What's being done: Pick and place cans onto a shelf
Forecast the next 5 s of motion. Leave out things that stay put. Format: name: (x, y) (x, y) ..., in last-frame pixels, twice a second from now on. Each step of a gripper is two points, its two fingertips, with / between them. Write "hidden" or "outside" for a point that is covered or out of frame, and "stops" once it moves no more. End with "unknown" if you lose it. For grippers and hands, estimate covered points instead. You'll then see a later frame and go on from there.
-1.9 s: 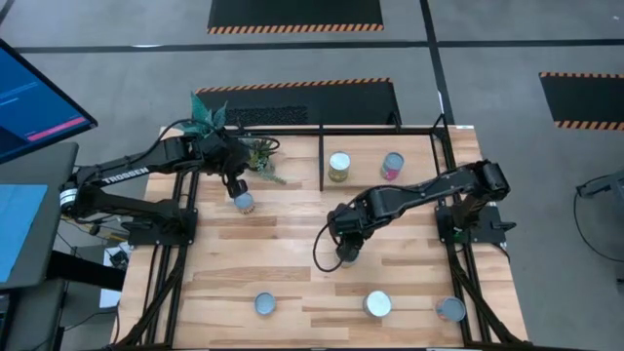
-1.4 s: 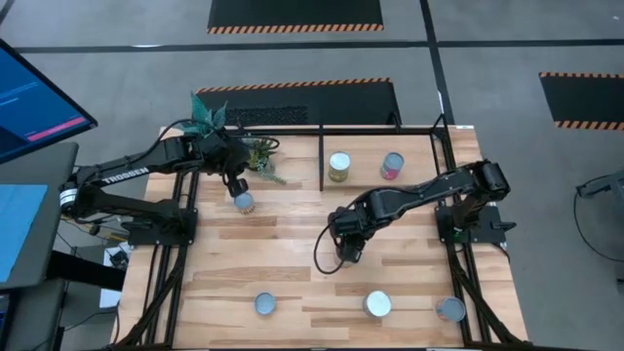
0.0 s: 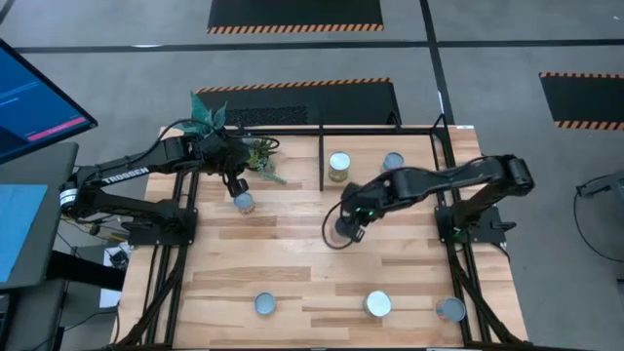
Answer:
yellow-label can: (343, 229) (352, 185) (355, 143) (346, 134) (334, 133) (338, 138) (339, 141) stops
robot's right gripper: (351, 216)/(351, 216) (363, 175)/(363, 175) (371, 130)/(371, 130) (356, 115)/(356, 115) (343, 124)/(343, 124) (346, 130)/(346, 130) (347, 130)/(347, 130) (347, 133)/(347, 133) (347, 134)/(349, 133) (347, 129)/(350, 128) (351, 137)/(355, 135)

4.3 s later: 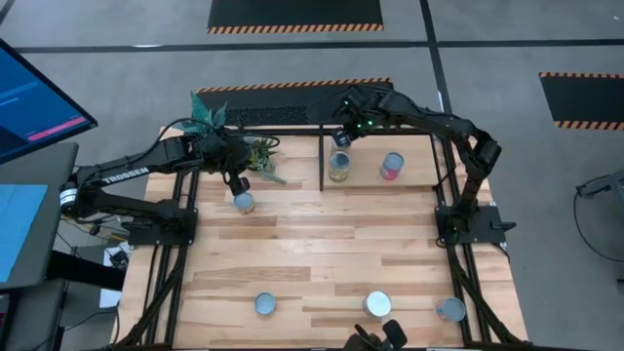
robot's right gripper: (346, 134)/(349, 132) (353, 137)/(357, 135) (355, 137)/(358, 135) (351, 143)/(354, 141) (354, 149)/(358, 147) (351, 158)/(354, 156) (348, 157)/(352, 155) (345, 157)/(349, 155) (348, 180)/(351, 178) (335, 182)/(338, 180) (332, 178)/(335, 176)

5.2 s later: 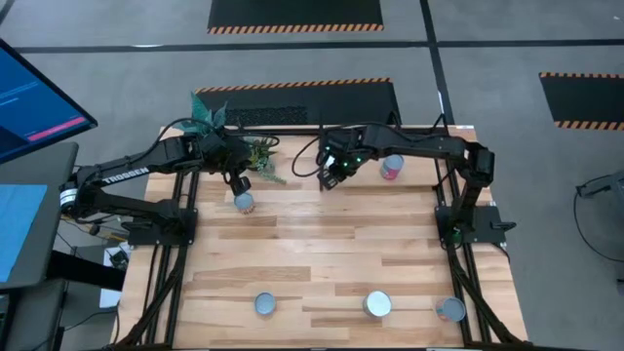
robot's left gripper: (251, 164)/(251, 164) (251, 164)/(251, 164) (248, 166)/(248, 166) (236, 191)/(236, 191) (245, 186)/(247, 188) (246, 185)/(248, 187) (246, 184)/(249, 187) (247, 184)/(248, 187) (248, 203)/(248, 206) (232, 257)/(232, 261) (235, 316)/(234, 320)
robot's right gripper: (333, 176)/(336, 174) (335, 172)/(338, 170) (343, 185)/(347, 183) (362, 206)/(365, 203) (399, 181)/(403, 179) (397, 229)/(400, 227) (397, 303)/(399, 300) (383, 333)/(384, 332) (369, 340)/(370, 340) (370, 333)/(370, 333) (375, 328)/(375, 328)

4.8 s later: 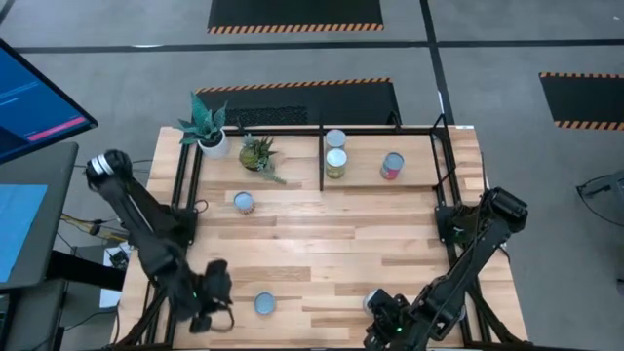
tall teal-label can: (376, 303) hidden hidden hidden (384, 264) stops
short silver can: (264, 303) (264, 303) (264, 303) (264, 303) (273, 301) (294, 296) (298, 295) (298, 295) (303, 278) (311, 252) (311, 252)
small orange-label can: (244, 203) (244, 203) (244, 203) (244, 203) (244, 203) (244, 203) (244, 203) (244, 203) (244, 203) (244, 203) (265, 215)
robot's left gripper: (232, 305)/(231, 310) (237, 320)/(236, 324) (245, 312)/(244, 317) (240, 317)/(239, 322) (245, 320)/(243, 324) (266, 299)/(265, 303) (284, 313)/(284, 314) (295, 321)/(295, 321) (301, 277)/(301, 277) (243, 215)/(243, 215) (221, 180)/(221, 180)
robot's right gripper: (371, 332)/(371, 332) (378, 319)/(378, 318) (364, 260)/(364, 259) (340, 313)/(340, 312) (369, 331)/(369, 331) (363, 324)/(363, 323) (366, 319)/(366, 319) (368, 316)/(368, 316) (367, 316)/(367, 315) (367, 312)/(367, 311) (358, 300)/(358, 299)

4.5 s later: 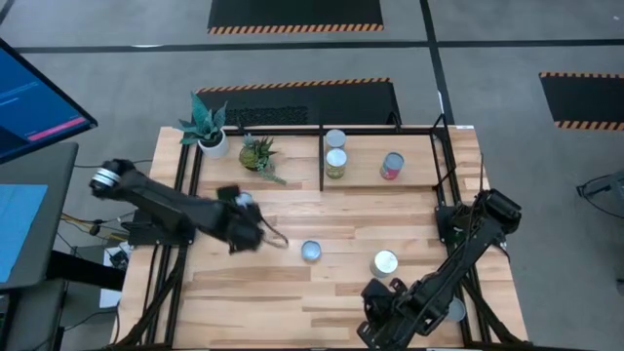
tall teal-label can: (384, 264) (384, 264) (384, 264) (384, 264) (384, 264) (384, 264) (384, 264) (382, 262) (365, 248) (341, 224) (343, 215)
small orange-label can: (244, 203) (265, 215) (286, 226) (298, 233) stops
red-label can: (449, 309) (449, 309) (449, 309) (449, 309) (449, 309) hidden hidden hidden (424, 262) stops
robot's left gripper: (243, 215)/(243, 215) (221, 180)/(221, 180) (257, 202)/(257, 202) (248, 238)/(248, 238) (256, 238)/(256, 238) (266, 235)/(266, 235) (267, 233)/(267, 233) (267, 232)/(267, 233) (267, 233)/(267, 233) (268, 228)/(268, 228) (268, 222)/(268, 222)
robot's right gripper: (367, 312)/(367, 311) (358, 300)/(358, 299) (359, 302)/(359, 301) (364, 303)/(365, 303) (433, 328)/(433, 328) (453, 323)/(453, 323) (460, 327)/(460, 326) (462, 321)/(463, 321) (411, 280)/(411, 280) (383, 275)/(383, 274) (355, 228)/(356, 228)

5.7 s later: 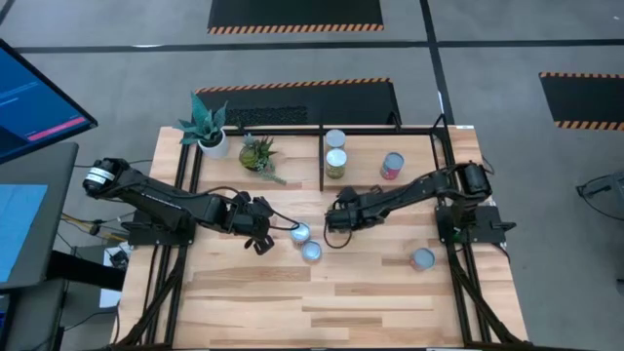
tall teal-label can: hidden hidden (327, 233) (316, 237) (306, 241) (297, 245) (297, 245) (297, 245) (297, 246) (312, 246) (315, 250)
short silver can: (311, 252) (310, 252) (308, 252) (298, 255) (288, 259) (280, 261) stops
small orange-label can: (300, 234) (300, 234) (297, 235) (283, 239) (269, 244) (257, 247) (254, 245) (250, 238) (246, 232) (243, 227) (241, 226)
robot's left gripper: (268, 223)/(268, 223) (268, 224)/(268, 224) (268, 228)/(268, 228) (267, 229)/(267, 229) (273, 241)/(273, 241) (268, 238)/(268, 238) (278, 240)/(278, 240) (282, 231)/(282, 231) (283, 238)/(283, 238) (306, 227)/(306, 227) (283, 232)/(283, 232)
robot's right gripper: (355, 205)/(356, 204) (352, 236)/(353, 235) (340, 230)/(340, 230) (318, 232)/(318, 231) (325, 232)/(325, 232) (340, 234)/(340, 233) (336, 231)/(337, 231) (334, 242)/(335, 241) (331, 249)/(332, 248) (330, 250)/(331, 249) (369, 246)/(370, 245)

